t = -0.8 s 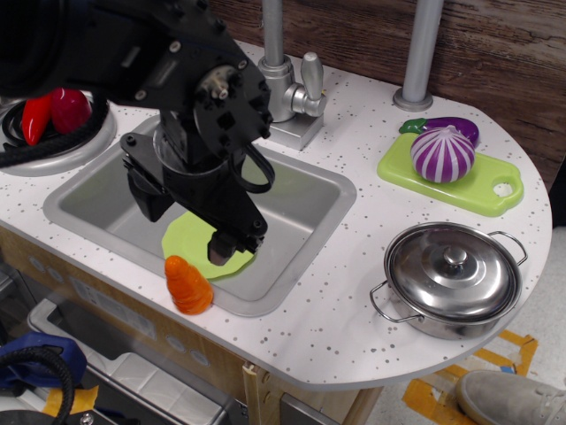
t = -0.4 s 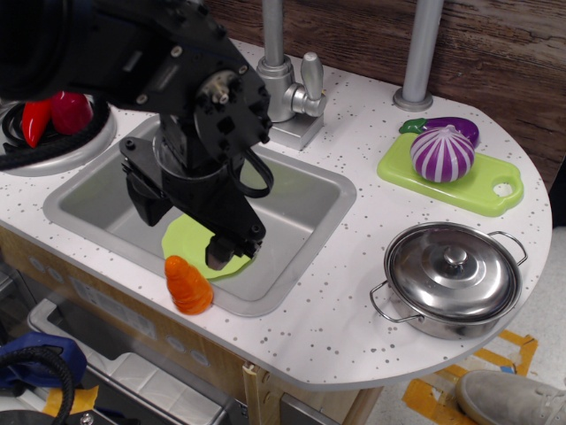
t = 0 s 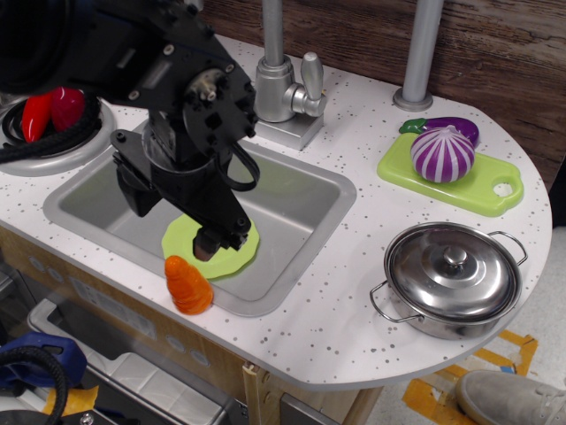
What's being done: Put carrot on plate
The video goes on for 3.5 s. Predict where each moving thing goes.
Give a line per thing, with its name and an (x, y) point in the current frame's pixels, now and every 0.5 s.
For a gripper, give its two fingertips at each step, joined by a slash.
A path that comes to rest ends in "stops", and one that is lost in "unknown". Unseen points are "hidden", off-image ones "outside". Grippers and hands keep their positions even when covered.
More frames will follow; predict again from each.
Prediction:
orange toy carrot: (188, 287) (188, 287) (188, 287) (190, 260) (192, 234) (194, 213) (199, 218) (204, 222)
black robot gripper: (141, 213)/(202, 256) (150, 244)/(210, 279) (152, 275)/(209, 307) (160, 250)/(206, 277) (169, 224)/(203, 247) (176, 205)/(201, 224) (183, 210)/(205, 228) (190, 215)/(208, 231)

